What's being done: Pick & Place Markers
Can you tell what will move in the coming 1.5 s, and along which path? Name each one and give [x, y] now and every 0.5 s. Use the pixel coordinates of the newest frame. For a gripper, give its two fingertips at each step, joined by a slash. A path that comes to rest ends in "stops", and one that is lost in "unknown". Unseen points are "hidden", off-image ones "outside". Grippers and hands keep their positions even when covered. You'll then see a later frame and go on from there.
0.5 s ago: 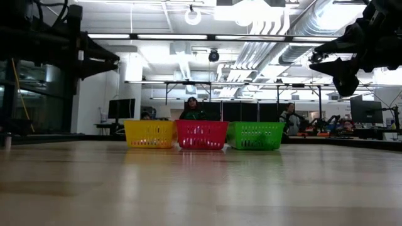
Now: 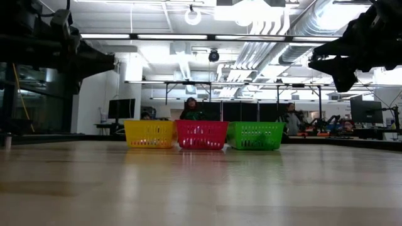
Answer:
robot's left gripper: [115, 71]/[115, 65] [113, 81]/[113, 78] stops

